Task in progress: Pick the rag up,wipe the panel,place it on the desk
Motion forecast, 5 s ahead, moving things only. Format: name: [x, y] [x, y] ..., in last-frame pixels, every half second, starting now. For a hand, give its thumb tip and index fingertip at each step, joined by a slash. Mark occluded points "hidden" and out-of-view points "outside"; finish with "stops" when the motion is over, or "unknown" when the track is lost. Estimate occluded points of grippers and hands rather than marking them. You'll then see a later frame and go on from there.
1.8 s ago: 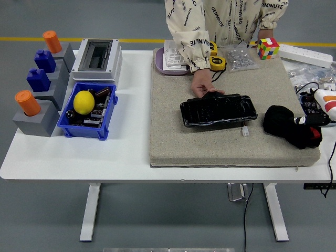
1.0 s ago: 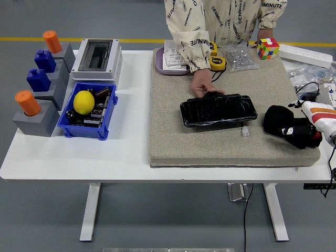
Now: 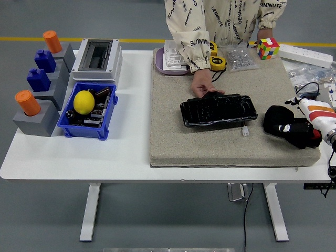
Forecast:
black rag: [291, 127] [291, 127] [291, 127] [291, 127] [291, 127] [292, 128] [294, 130] [297, 130] [301, 126] [296, 117] [285, 110]
robot hand: [273, 128]/[285, 103] [273, 132]/[286, 110] [273, 134]/[287, 113] [273, 134]/[288, 114] [272, 131]/[288, 113] [274, 131]/[291, 113] [276, 132]/[293, 115] [279, 131]/[296, 113] [283, 127]/[299, 107] [279, 118]/[295, 98] [267, 114]/[282, 93]

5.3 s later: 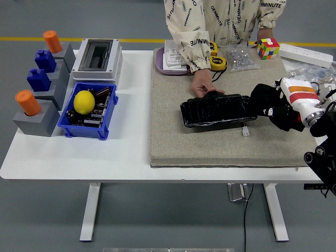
black rag: [277, 107] [270, 112] [260, 112] [248, 110] [240, 108] [226, 108] [206, 109] [193, 113] [214, 110] [238, 107] [269, 106]
robot hand: [259, 111]/[273, 91] [252, 116]/[266, 95] [242, 117]/[254, 95] [231, 116]/[242, 94] [223, 114]/[232, 92] [209, 114]/[217, 92] [190, 115]/[194, 92] [176, 124]/[179, 98] [196, 117]/[202, 93] [220, 112]/[229, 91] [251, 110]/[262, 90]

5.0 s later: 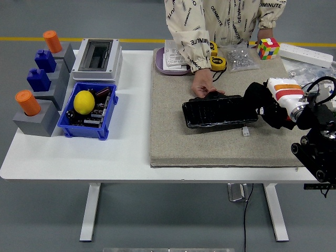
black rag: [269, 106] [278, 107] [264, 104] [240, 105] [210, 110] [196, 115] [217, 108] [254, 102] [276, 104] [265, 102] [230, 106]
robot hand: [251, 110]/[262, 90] [261, 111]/[274, 91] [247, 110]/[257, 88] [223, 113]/[231, 91] [194, 120]/[198, 97] [181, 127]/[180, 103] [202, 117]/[204, 93] [237, 109]/[244, 88] [259, 110]/[268, 90] [249, 110]/[255, 88] [214, 115]/[217, 92]

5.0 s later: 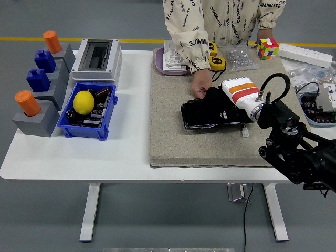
black rag: [230, 106] [196, 117] [194, 117] [226, 103] [261, 101] [287, 103] [295, 101] [297, 98] [296, 100] [292, 107] [291, 115]
robot hand: [214, 115]/[217, 92] [183, 130]/[179, 106] [181, 130]/[177, 105] [211, 111]/[212, 89] [245, 109]/[250, 88] [272, 110]/[279, 88] [278, 107]/[290, 85] [280, 103]/[296, 82] [280, 103]/[297, 84] [275, 109]/[293, 90] [272, 114]/[292, 96]

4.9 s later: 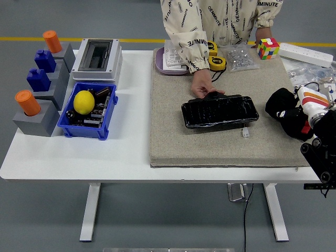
black rag: [290, 114] [292, 118] stops
robot hand: [272, 113]/[291, 96] [273, 118]/[293, 100] [274, 122]/[294, 104] [272, 121]/[292, 104] [271, 118]/[292, 100] [272, 118]/[292, 100] [273, 115]/[291, 98] [277, 107]/[294, 92] [286, 89]/[305, 74] [301, 71]/[322, 55] [308, 59]/[331, 43]
human hand on the right: [254, 43]/[251, 48] [254, 43]/[251, 48] [254, 43]/[251, 48] [254, 43]/[251, 48] [255, 43]/[251, 48] [255, 41]/[260, 44] [254, 22]/[255, 26] [248, 12]/[247, 21] [254, 35]/[256, 45] [266, 93]/[266, 102] [274, 98]/[266, 97]

